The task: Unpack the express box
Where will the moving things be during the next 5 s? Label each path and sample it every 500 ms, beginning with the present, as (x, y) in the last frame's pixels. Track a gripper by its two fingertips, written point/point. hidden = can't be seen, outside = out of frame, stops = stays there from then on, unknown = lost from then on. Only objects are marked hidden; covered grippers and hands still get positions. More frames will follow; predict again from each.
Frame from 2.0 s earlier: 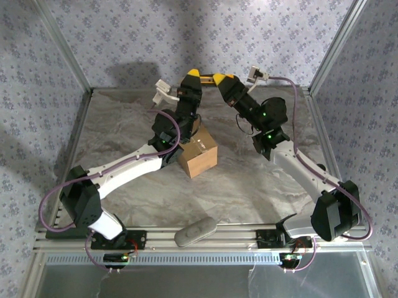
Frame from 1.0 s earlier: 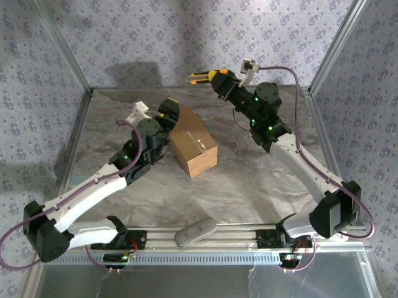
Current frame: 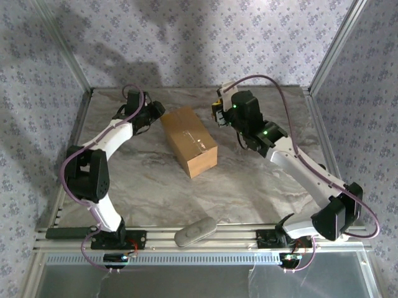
brown cardboard box: (189, 142) (193, 147) (195, 151) stops
yellow utility knife: (218, 110) hidden hidden (210, 115) (197, 114) (185, 114) (184, 115) (182, 115) stops
robot's left gripper: (154, 115)/(161, 109) (165, 120)/(172, 115) (164, 124)/(171, 119) (155, 121)/(165, 114) (157, 134)/(168, 127) stops
robot's right gripper: (215, 105)/(219, 103) (206, 124)/(210, 121) (212, 131)/(216, 129) (212, 122)/(216, 119) (193, 109)/(196, 107) (181, 109)/(184, 106) (180, 109)/(183, 107) stops

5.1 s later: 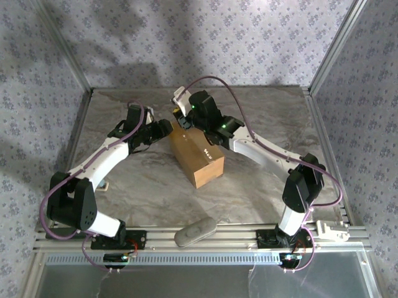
brown cardboard box: (195, 151) (195, 151) (195, 151) (195, 151) (195, 151) (195, 151) (195, 152) (190, 155) (188, 155) (190, 154) (194, 152)
robot's left gripper: (159, 135)/(170, 128) (158, 135)/(170, 129) (160, 127)/(173, 120) (162, 130)/(174, 124) (162, 131)/(174, 125) (162, 132)/(174, 125) (162, 132)/(174, 125) (162, 132)/(174, 126) (157, 134)/(168, 127) (163, 142)/(172, 137) (174, 150)/(181, 145)
robot's right gripper: (176, 111)/(180, 108) (176, 113)/(180, 110) (177, 113)/(180, 110) (177, 114)/(180, 111) (174, 118)/(177, 115) (173, 121)/(176, 117) (174, 122)/(177, 119) (174, 124)/(177, 121) (180, 119)/(183, 116) (179, 117)/(182, 114) (178, 116)/(181, 113)

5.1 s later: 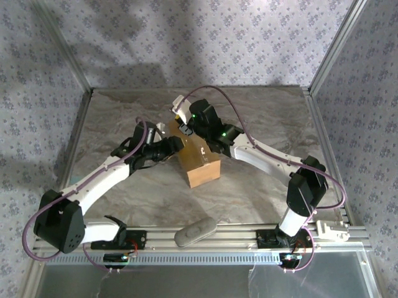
yellow utility knife: (182, 124) (182, 124) (183, 124) (183, 124) (184, 124) (184, 125) (186, 128) (187, 130) (188, 130) (190, 133) (191, 135)
robot's left gripper: (176, 150)/(183, 145) (167, 137)/(175, 132) (162, 129)/(173, 124) (165, 120)/(175, 116) (169, 123)/(178, 120) (171, 126)/(179, 122) stops
robot's right gripper: (178, 116)/(181, 113) (178, 116)/(181, 113) (179, 117)/(182, 114) (179, 117)/(182, 113) (180, 116)/(183, 113) (180, 118)/(183, 115) (181, 120)/(184, 117) (183, 122)/(186, 118) (185, 123)/(188, 120) (187, 126)/(190, 123) (188, 128)/(191, 125)

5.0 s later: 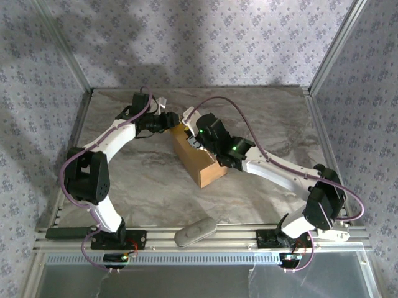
yellow utility knife: (191, 135) (193, 136) (195, 136) (197, 136) (198, 138) (199, 141) (201, 144) stops
robot's right gripper: (188, 128)/(191, 125) (190, 129)/(193, 126) (192, 130)/(195, 127) (194, 131)/(198, 128) (196, 133)/(199, 131) (197, 136)/(201, 133) (199, 139)/(203, 136) (200, 142)/(204, 139) stops

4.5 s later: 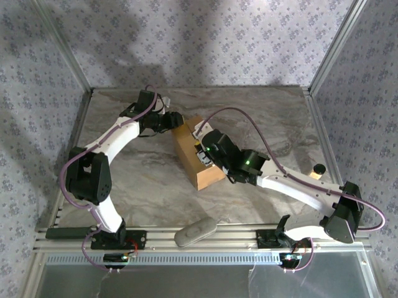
yellow utility knife: (201, 148) (200, 146) (199, 145) (198, 143) (196, 140) (195, 136) (196, 134) (197, 136) (198, 138) stops
robot's left gripper: (174, 127)/(182, 123) (175, 127)/(184, 123) (175, 126)/(184, 123) (175, 126)/(184, 123) (175, 126)/(184, 123) (176, 126)/(184, 123) (176, 126)/(184, 123) (176, 127)/(183, 124) (176, 128)/(184, 125) (175, 115)/(188, 114) (180, 128)/(191, 131)
robot's right gripper: (199, 143)/(202, 141) (199, 143)/(202, 140) (198, 141)/(202, 139) (198, 141)/(203, 138) (193, 141)/(200, 136) (193, 136)/(197, 133) (194, 131)/(196, 130) (196, 135)/(199, 133) (199, 137)/(201, 136) stops

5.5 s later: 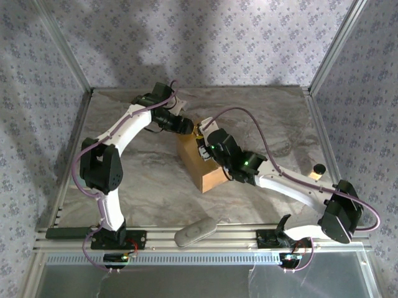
brown cardboard box: (203, 155) (203, 155) (203, 155) (203, 155) (203, 155) (203, 155) (203, 155) (204, 155) (203, 153) (201, 151) (197, 141)
yellow utility knife: (201, 140) (203, 142) (204, 144) (204, 146) (206, 149) (208, 152) (211, 155) (213, 158) (215, 160) (217, 161) (218, 164)
robot's left gripper: (180, 130)/(191, 132) (180, 131)/(191, 132) (180, 132)/(191, 132) (180, 132)/(190, 132) (179, 132)/(190, 132) (179, 132)/(189, 131) (179, 132)/(189, 131) (178, 133)/(189, 131) (178, 132)/(188, 131) (176, 131)/(186, 130) (167, 122)/(179, 121)
robot's right gripper: (200, 138)/(202, 136) (201, 140)/(204, 138) (202, 142)/(205, 141) (203, 144)/(206, 143) (205, 147)/(208, 145) (207, 149)/(210, 147) (210, 152)/(212, 150) (212, 154)/(214, 152) (214, 155)/(217, 154) (215, 157)/(218, 156) (216, 162)/(218, 161)

